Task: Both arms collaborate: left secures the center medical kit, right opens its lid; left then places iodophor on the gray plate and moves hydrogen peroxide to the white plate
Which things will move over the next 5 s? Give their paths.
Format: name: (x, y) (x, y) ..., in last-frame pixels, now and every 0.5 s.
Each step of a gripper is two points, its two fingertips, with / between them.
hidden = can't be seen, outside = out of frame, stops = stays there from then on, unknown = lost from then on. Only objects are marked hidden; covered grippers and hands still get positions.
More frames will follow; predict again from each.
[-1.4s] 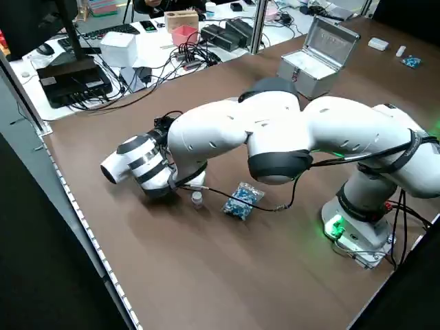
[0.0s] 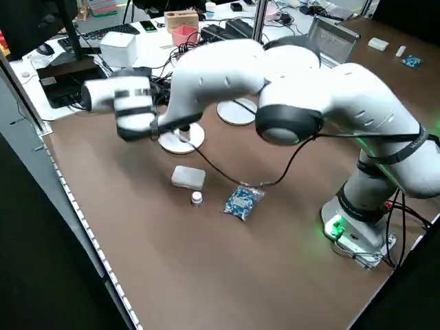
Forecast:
black two-finger gripper: (197, 98)/(188, 85) (211, 79)/(208, 66) (225, 59)/(227, 47) (239, 40)/(247, 29) (254, 35)/(267, 27) (275, 47)/(289, 39) (293, 59)/(307, 51) (298, 64)/(312, 56) (301, 68)/(315, 59) stops

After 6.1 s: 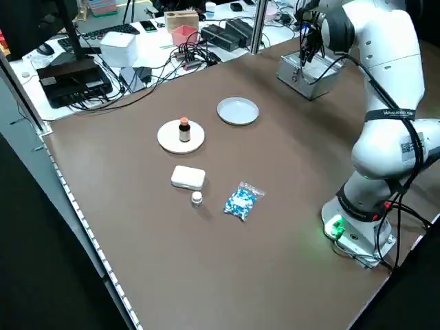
translucent white bottle with white cap: hidden hidden (310, 71) (310, 71) (310, 71) (310, 71) (310, 70) (307, 66) (294, 54) (279, 40) (267, 41)
black two-finger gripper: (303, 65)/(322, 58) (302, 65)/(322, 59) (301, 65)/(321, 59) (301, 66)/(321, 60) (301, 66)/(320, 62) (301, 67)/(320, 63) (301, 67)/(318, 63) (302, 60)/(311, 56) (291, 48)/(298, 45) (277, 35)/(283, 32) (266, 35)/(273, 33)

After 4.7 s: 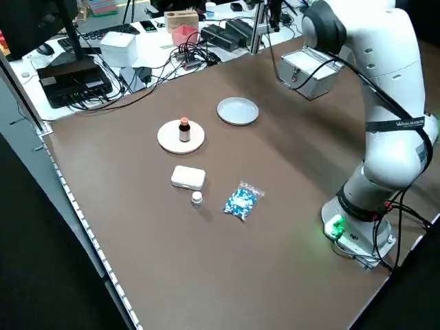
translucent white bottle with white cap: (274, 36) (263, 43) (255, 54) (247, 67) (244, 79) (243, 91) (242, 102) (242, 105) stops
black two-finger gripper: (272, 30)/(278, 28) (263, 37)/(270, 35) (256, 49)/(262, 45) (250, 63)/(254, 58) (247, 75)/(250, 69) (244, 86)/(248, 81) (242, 97)/(245, 92) (241, 101)/(245, 93) (241, 104)/(245, 93) (244, 97)/(248, 84) (249, 85)/(252, 73)

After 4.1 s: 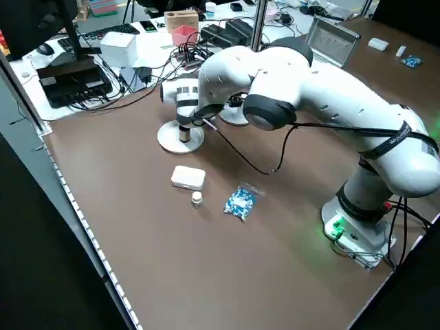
black two-finger gripper: (241, 105)/(245, 93) (245, 94)/(249, 81) (250, 82)/(253, 69) (254, 71)/(256, 58) (250, 62)/(257, 52) (246, 53)/(258, 46) (242, 44)/(259, 40) (241, 35)/(260, 32) (248, 23)/(266, 19) (252, 17)/(270, 13) (252, 16)/(271, 12)

